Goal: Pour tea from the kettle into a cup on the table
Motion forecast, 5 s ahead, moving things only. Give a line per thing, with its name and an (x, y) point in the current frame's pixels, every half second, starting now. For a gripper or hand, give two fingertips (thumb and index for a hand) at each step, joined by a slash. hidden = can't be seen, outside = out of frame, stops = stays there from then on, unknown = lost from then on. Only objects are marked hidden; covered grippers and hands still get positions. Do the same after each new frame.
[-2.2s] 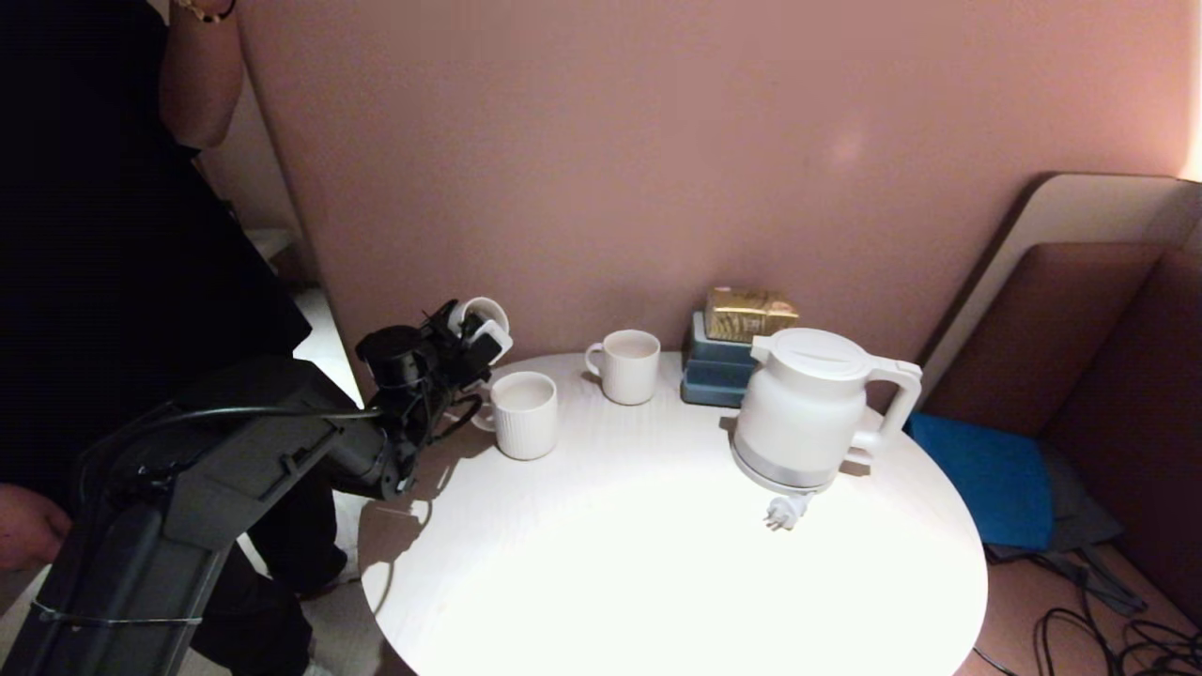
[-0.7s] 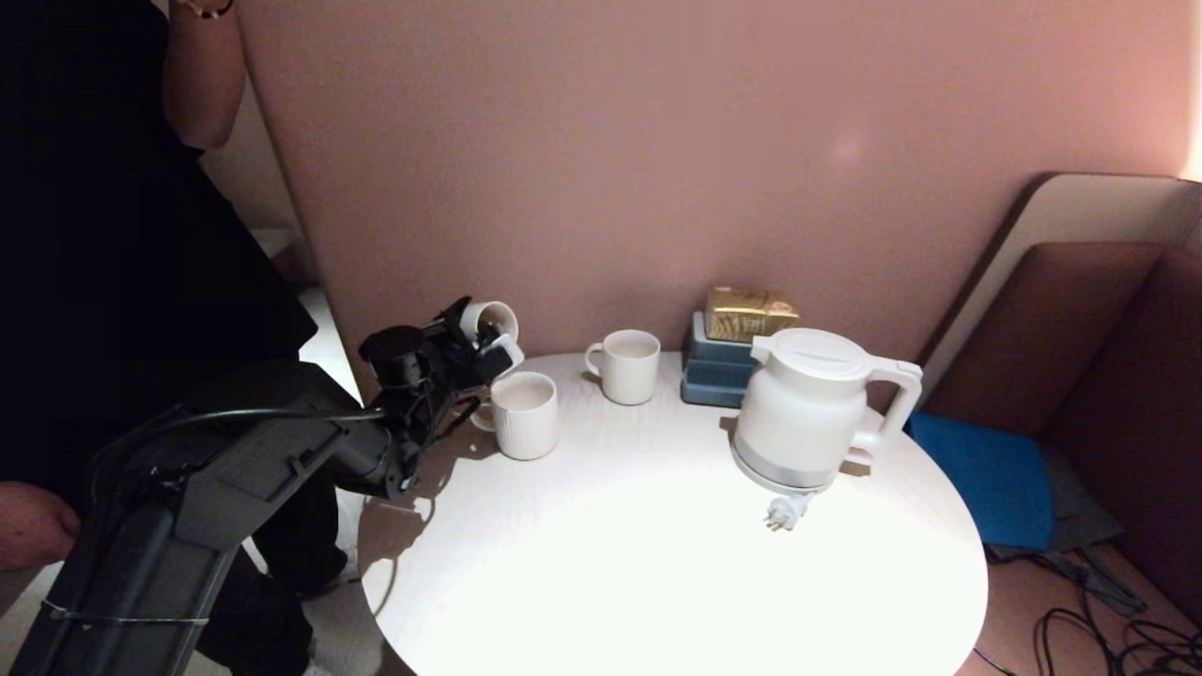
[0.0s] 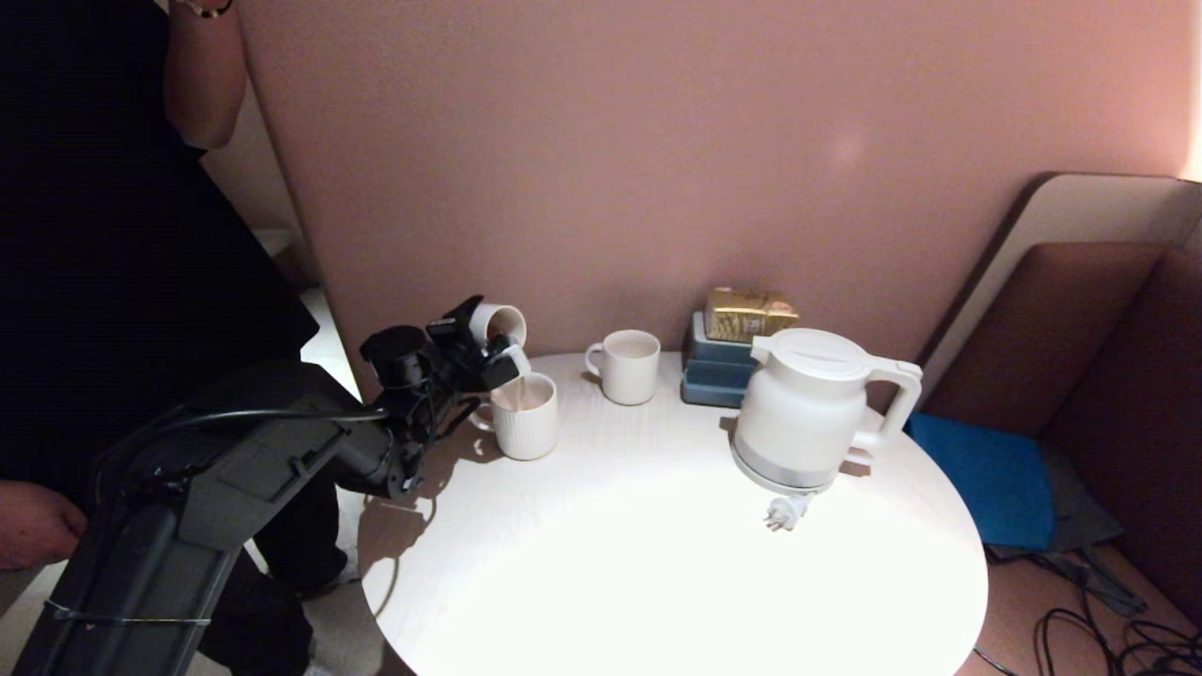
white handleless cup: (486, 329) (488, 327) (490, 325) (492, 323) (494, 321) (493, 320) (492, 317) (491, 315) (484, 321) (451, 309) (416, 332)
human hand: (86, 522)/(71, 548) (86, 522)/(71, 548) (79, 524)/(66, 548) (79, 523)/(66, 548) (79, 522)/(65, 548) (77, 521)/(63, 548) (77, 517)/(62, 545) (79, 502)/(66, 533) (86, 471)/(73, 505) outside outside
robot's left gripper: (482, 283)/(507, 325) (482, 279)/(506, 321) (488, 278)/(508, 320) (493, 276)/(510, 319) (496, 277)/(510, 319) (497, 273)/(508, 316) (497, 268)/(506, 310) (498, 267)/(507, 309) (480, 276)/(509, 318) (434, 268)/(482, 300) (401, 306)/(458, 325)

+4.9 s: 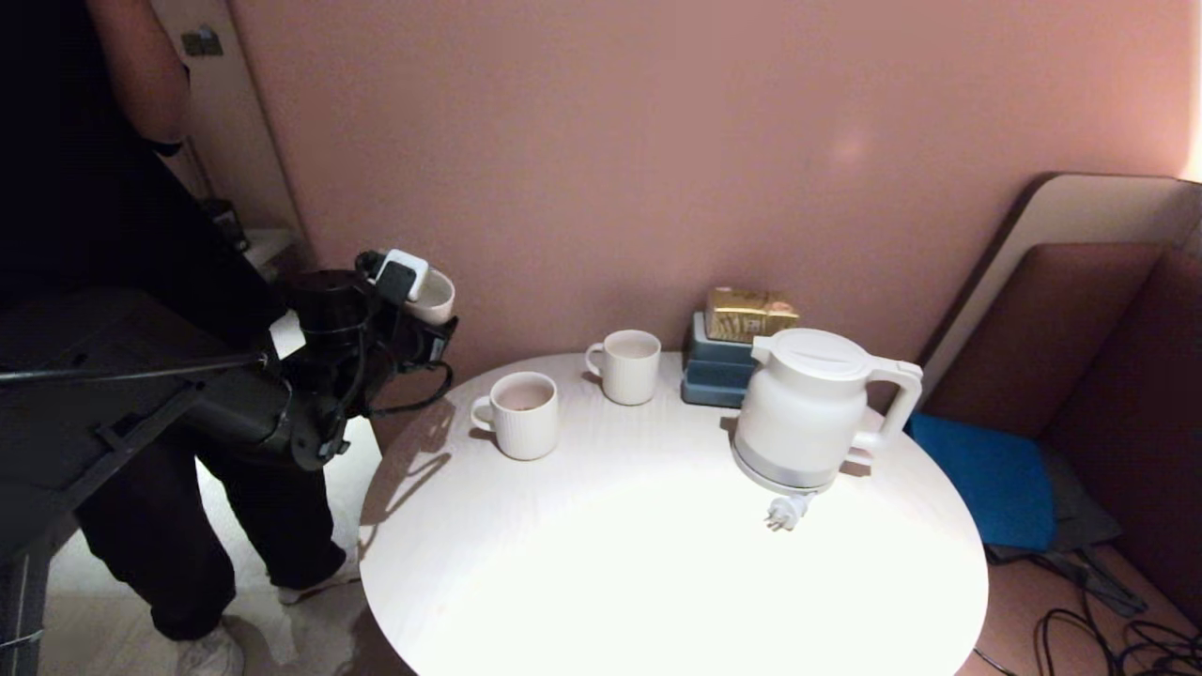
white handleless cup: (419, 312) (410, 389) (427, 434) (457, 466) (474, 477) (487, 487) stops
robot's left gripper: (405, 281)/(461, 302) (393, 368)/(452, 384) (413, 411)/(471, 428) (441, 438)/(499, 455) (457, 445)/(513, 462) (472, 456)/(527, 475) (479, 458)/(534, 477) (475, 458)/(539, 480) (465, 459)/(537, 482) (433, 448)/(514, 471) (373, 427)/(469, 450)

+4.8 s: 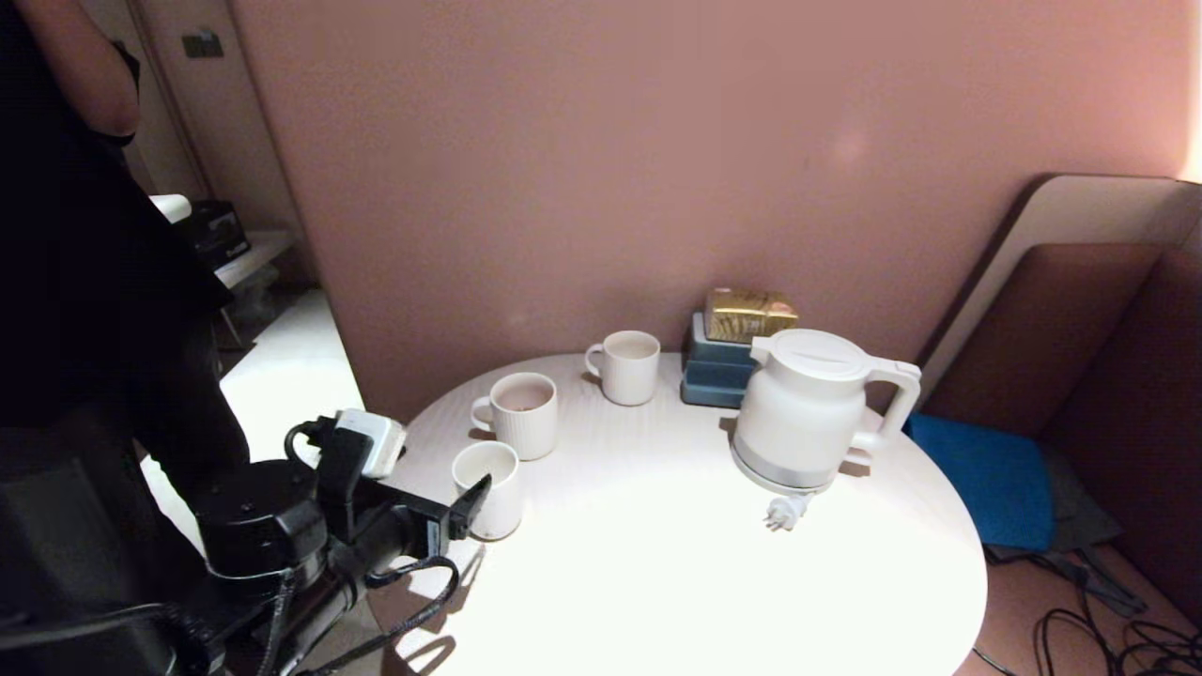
robot's left gripper: (403, 436)/(492, 461) (309, 423)/(418, 445) (41, 429)/(212, 435) outside outside outside outside outside outside outside outside

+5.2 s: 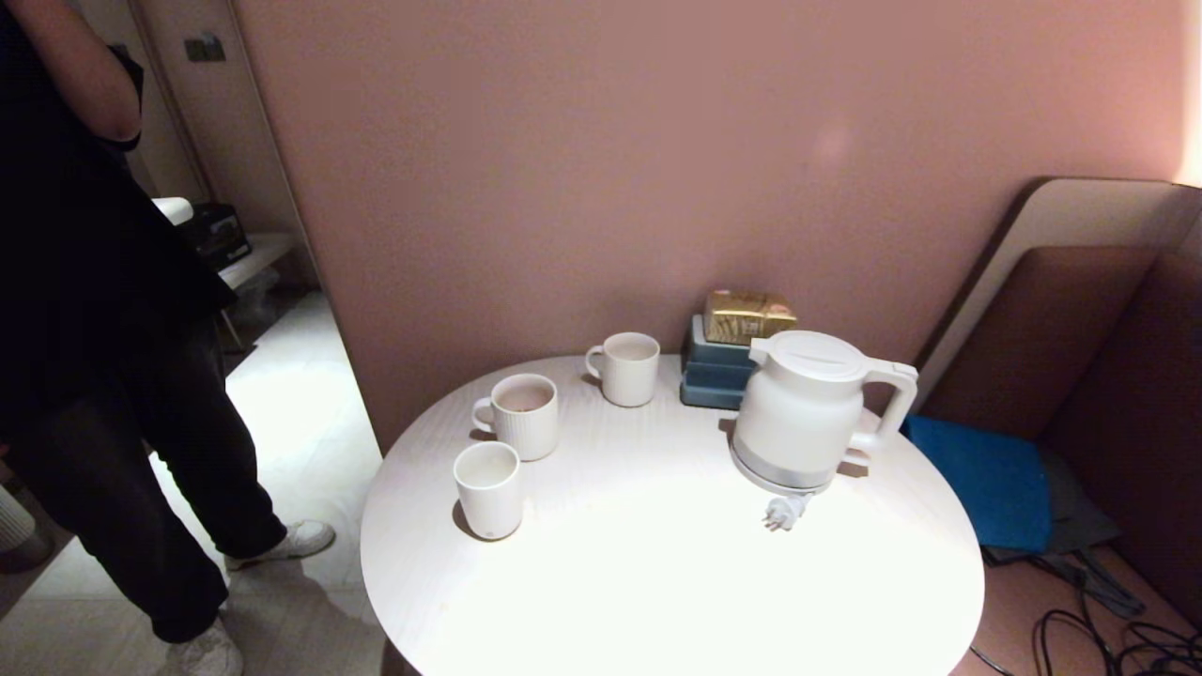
white handleless cup: (488, 490) (488, 490) (489, 492) (492, 507) (495, 522) (496, 524) (496, 524) (496, 524) (496, 524) (483, 581) (481, 586)
human hand: outside outside outside outside (19, 501)/(8, 513) (21, 507)/(8, 518) (24, 515)/(9, 527) (15, 530)/(4, 539) outside outside outside

